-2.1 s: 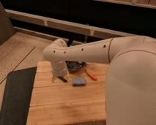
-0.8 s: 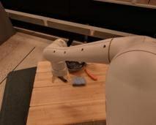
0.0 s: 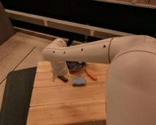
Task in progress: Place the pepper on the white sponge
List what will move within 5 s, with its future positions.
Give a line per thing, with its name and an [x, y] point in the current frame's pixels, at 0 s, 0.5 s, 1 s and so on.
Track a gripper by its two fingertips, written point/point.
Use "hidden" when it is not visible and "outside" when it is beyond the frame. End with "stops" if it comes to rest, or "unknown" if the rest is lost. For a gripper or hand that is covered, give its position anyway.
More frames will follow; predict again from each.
robot's right gripper: [55, 81]/[70, 79] [59, 70]/[73, 63] [60, 69]/[74, 61] [74, 67]/[87, 60] [81, 64]/[95, 61] [81, 65]/[95, 61] [89, 63]/[101, 61] [94, 70]/[105, 69] [89, 76]/[100, 73] [89, 76]/[100, 72] [87, 79]/[94, 72]

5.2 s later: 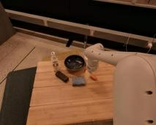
red chili pepper: [91, 75] [91, 75] [91, 75] [91, 75] [90, 75] [91, 74] [92, 73] [89, 76] [81, 79] [78, 81] [79, 80]
robot's right gripper: [86, 80]/[93, 72] [89, 78]/[96, 71] [91, 80]/[97, 73] [90, 80]/[96, 73] [91, 80]/[93, 76] [93, 76]/[93, 76] [94, 76]/[95, 76] [87, 79]/[88, 78] [81, 82]/[81, 82] [77, 86]/[80, 81] [77, 88]/[83, 76]

